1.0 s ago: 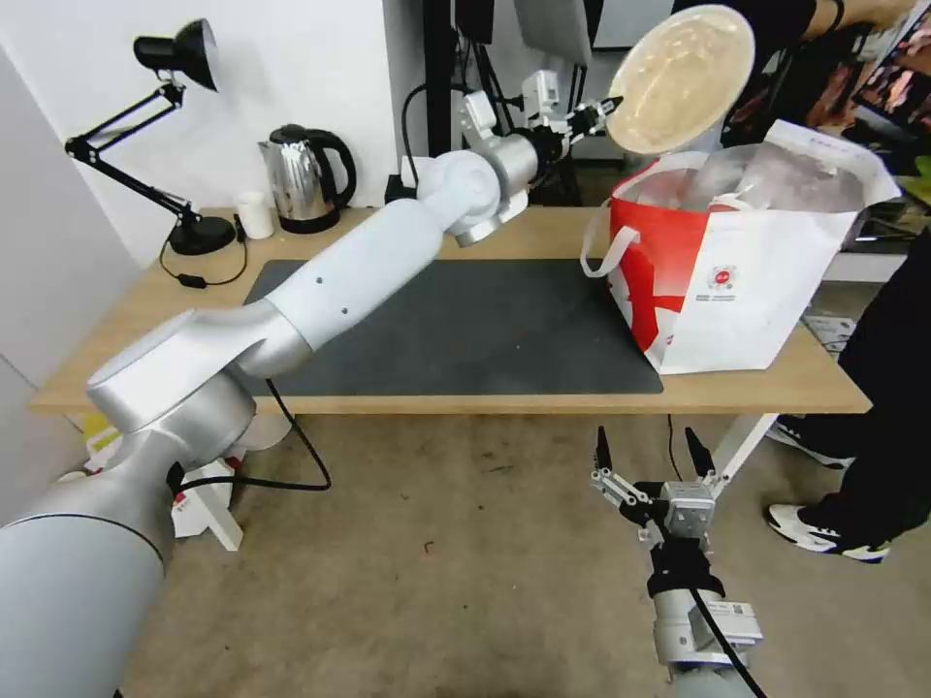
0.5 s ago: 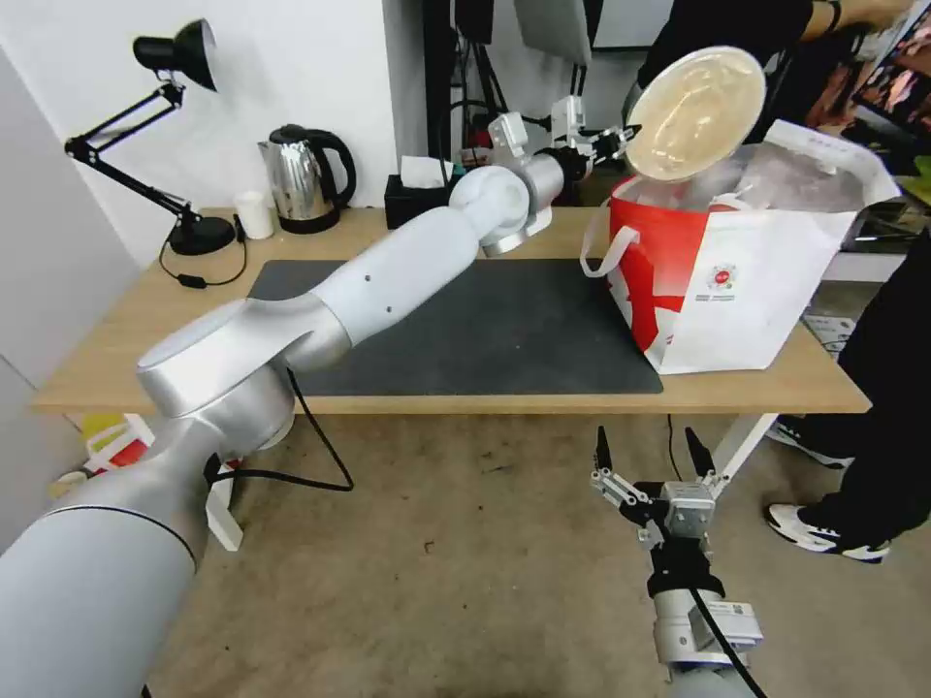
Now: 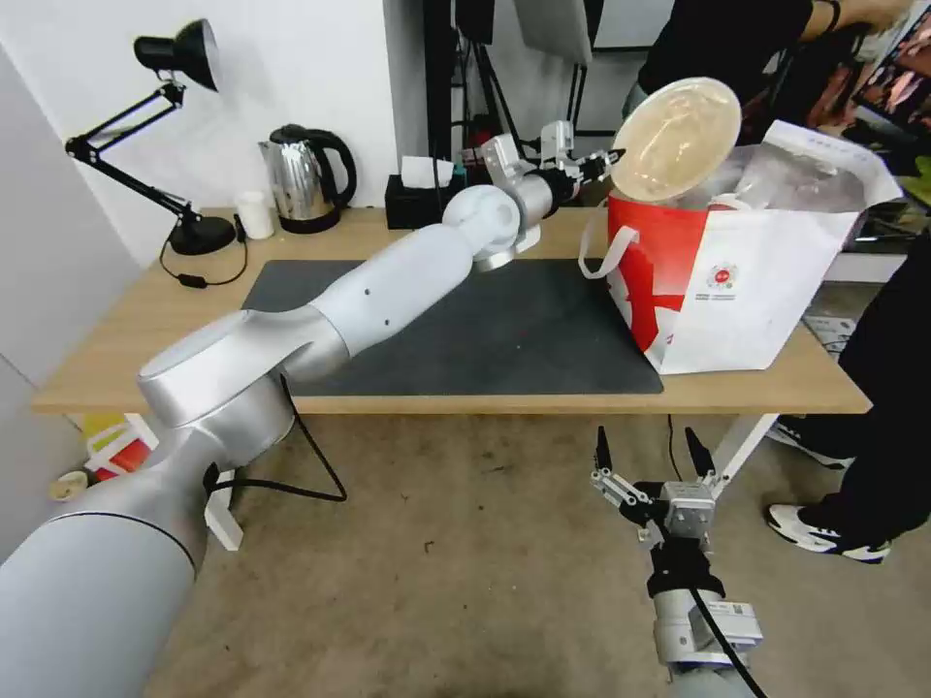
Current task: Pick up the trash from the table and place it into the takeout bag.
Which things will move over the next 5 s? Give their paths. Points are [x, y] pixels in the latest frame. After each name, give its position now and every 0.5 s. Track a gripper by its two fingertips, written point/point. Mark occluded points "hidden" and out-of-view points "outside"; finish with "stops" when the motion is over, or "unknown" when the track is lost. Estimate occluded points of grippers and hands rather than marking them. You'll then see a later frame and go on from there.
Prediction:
round beige plastic lid: [675, 140] [663, 153] [660, 161] [678, 205] [688, 233] stops
robot's left gripper: [623, 152]/[623, 152] [610, 164]/[610, 164] [605, 179]/[606, 179] [603, 180]/[625, 173] [590, 180]/[639, 165] [592, 166]/[646, 149] [548, 56]/[609, 24] [385, 27]/[446, 9] [216, 104]/[287, 105] [172, 237]/[254, 234] [192, 343]/[277, 332]

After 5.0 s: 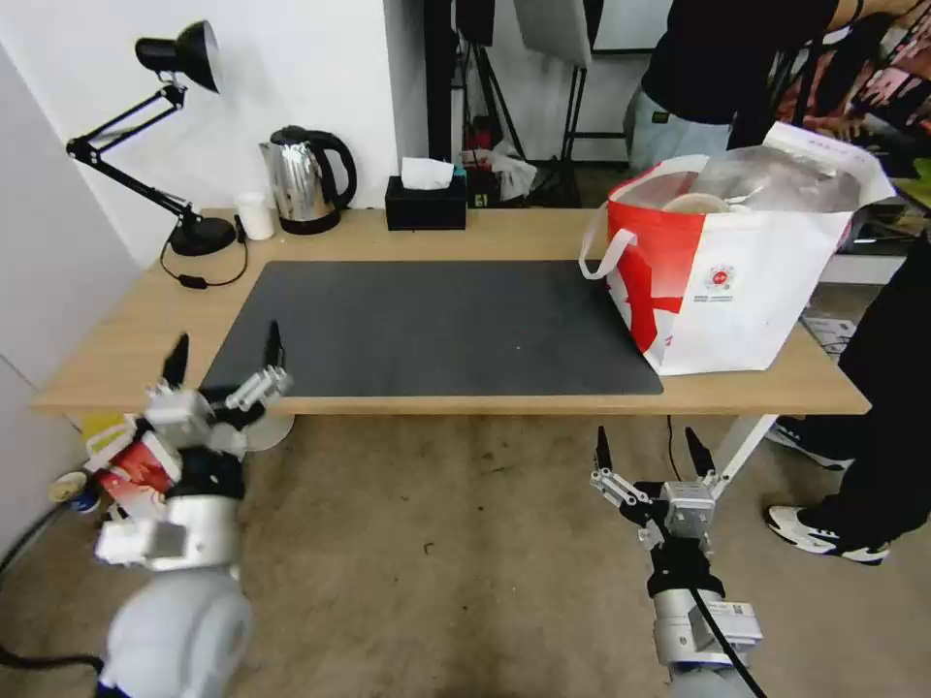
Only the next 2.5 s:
robot's left gripper: [192, 343]/[277, 332] [240, 402]/[319, 394] [268, 427]/[343, 421] [270, 447]/[343, 440] stops

